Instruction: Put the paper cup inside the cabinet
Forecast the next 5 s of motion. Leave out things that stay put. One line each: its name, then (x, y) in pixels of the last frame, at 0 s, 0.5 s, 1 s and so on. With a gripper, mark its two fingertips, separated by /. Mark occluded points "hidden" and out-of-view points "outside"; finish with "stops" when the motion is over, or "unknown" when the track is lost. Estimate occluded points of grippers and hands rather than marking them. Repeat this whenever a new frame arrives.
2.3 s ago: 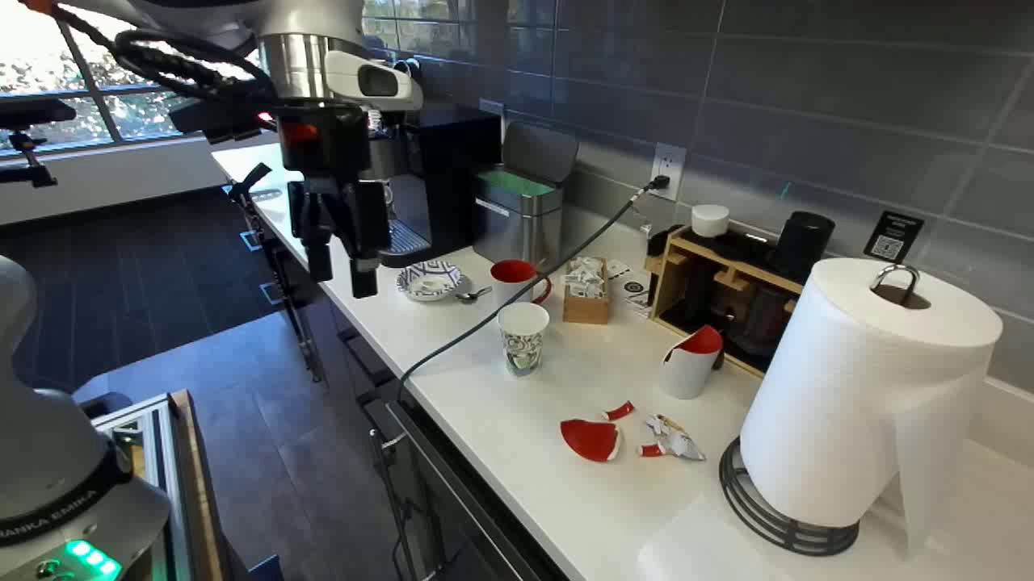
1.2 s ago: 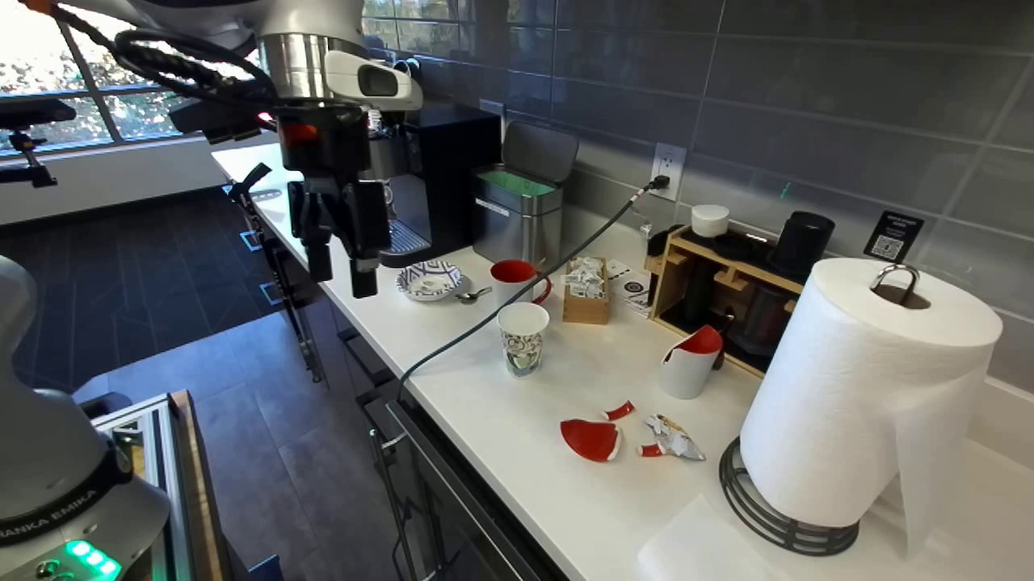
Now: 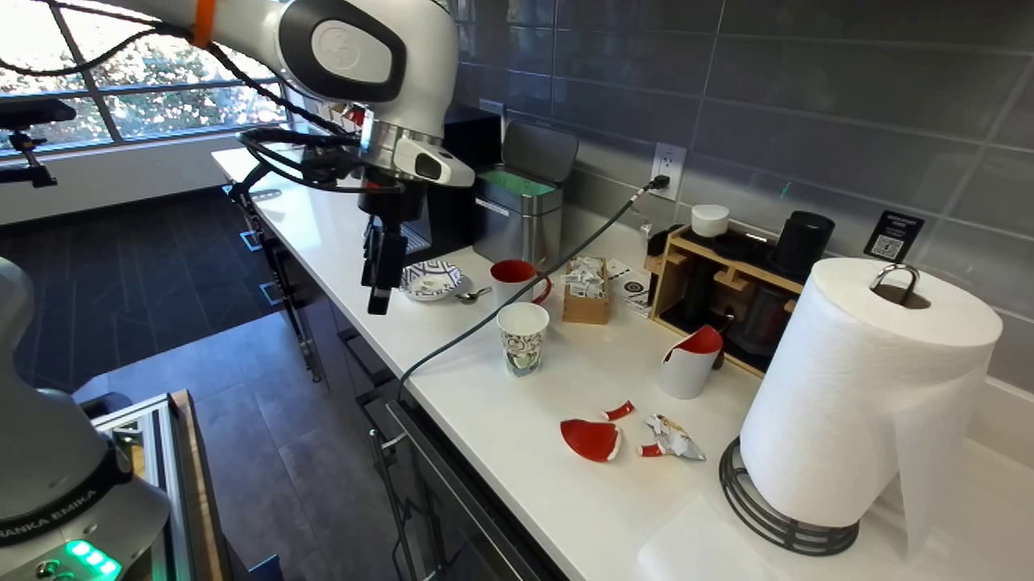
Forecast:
patterned paper cup: (522, 339) (522, 339) (522, 339) (522, 339) (522, 339) (522, 339) (522, 339) (522, 339) (520, 335) (504, 305) (433, 257)
gripper: (378, 314)/(370, 289) (384, 308)/(378, 277) (418, 311)/(414, 269) (443, 321)/(444, 277) (461, 312)/(463, 269) (494, 326)/(498, 284) (495, 348)/(505, 307) (501, 351)/(508, 329) (509, 341)/(509, 340) (506, 310)/(506, 309) (440, 263)/(439, 261)

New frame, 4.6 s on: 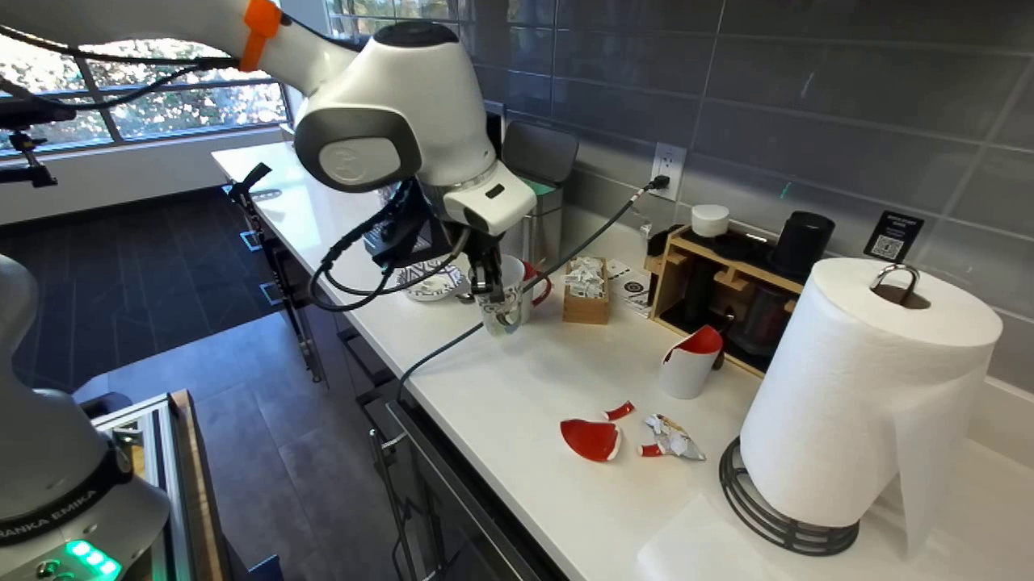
patterned paper cup: (499, 295) (420, 249) (401, 236) (404, 227) (436, 125) (488, 5) hidden hidden hidden hidden hidden
gripper: (497, 301)/(497, 299) (425, 251)/(424, 250) (407, 239)/(407, 237) (409, 236)/(409, 234) (438, 125)/(437, 123) outside outside outside outside outside outside

